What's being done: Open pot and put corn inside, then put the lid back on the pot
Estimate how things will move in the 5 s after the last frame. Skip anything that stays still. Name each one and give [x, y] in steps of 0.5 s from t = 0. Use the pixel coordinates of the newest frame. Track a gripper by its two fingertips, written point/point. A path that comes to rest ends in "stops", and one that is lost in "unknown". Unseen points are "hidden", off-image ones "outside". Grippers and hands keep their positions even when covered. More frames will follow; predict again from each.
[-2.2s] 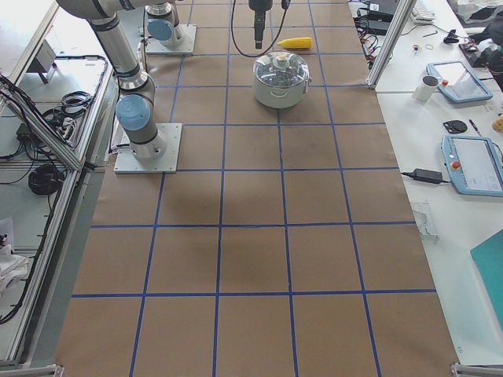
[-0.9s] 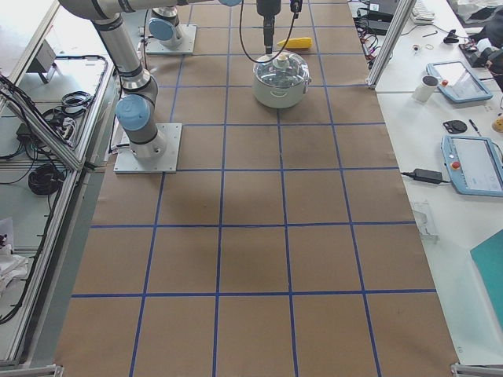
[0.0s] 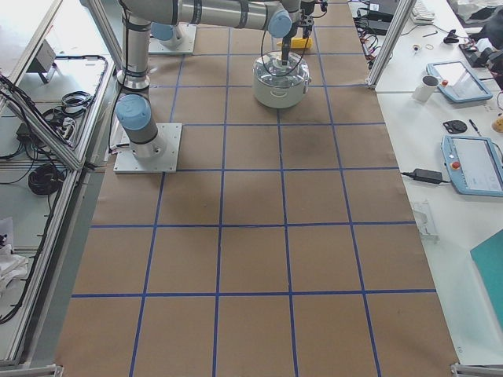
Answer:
glass pot lid: [281, 66] [281, 66] [281, 66] [282, 65] [279, 62] [269, 61] [267, 63] [265, 66] stops
yellow corn cob: [295, 43] [295, 43] [295, 43] [295, 39] [296, 31] hidden hidden hidden [288, 54] [283, 71] [282, 75]
left gripper: [284, 64]/[284, 56] [284, 65]/[284, 57] [283, 66]/[283, 58] [282, 66]/[282, 58] [280, 62]/[280, 56] [270, 58]/[270, 52] [268, 60]/[268, 54] [267, 63]/[267, 57] stops
right gripper: [306, 38]/[305, 31] [305, 41]/[304, 35] [304, 44]/[303, 38] [303, 42]/[303, 37] [303, 34]/[303, 28] outside outside outside [293, 57]/[293, 51] [292, 71]/[291, 64] [296, 66]/[295, 59]

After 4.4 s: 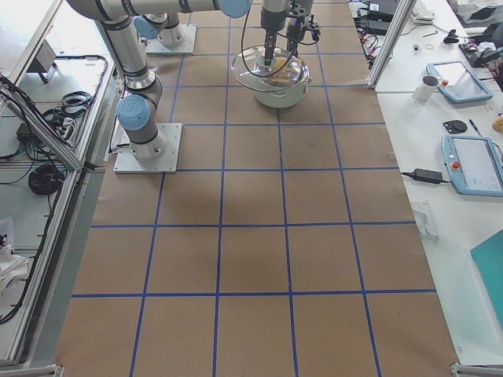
glass pot lid: [267, 68] [267, 68] [267, 68] [275, 63] [282, 59] [284, 58] [283, 62] [282, 65] stops
left gripper: [268, 65]/[268, 60] [268, 65]/[268, 60] [268, 65]/[268, 60] [275, 61]/[275, 56] [282, 57]/[282, 52] [285, 58]/[285, 52] [283, 62]/[283, 56] [282, 66]/[282, 59] stops
right gripper: [291, 71]/[291, 65] [295, 67]/[294, 60] [299, 62]/[297, 54] outside outside outside outside outside outside outside outside

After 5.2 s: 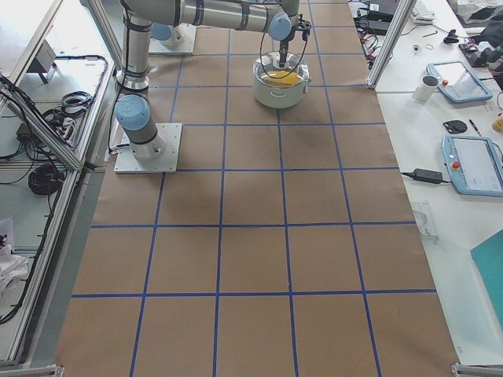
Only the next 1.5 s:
left gripper: [282, 68]/[282, 59] [281, 56]/[281, 48] [276, 51]/[276, 43] [270, 51]/[270, 43]

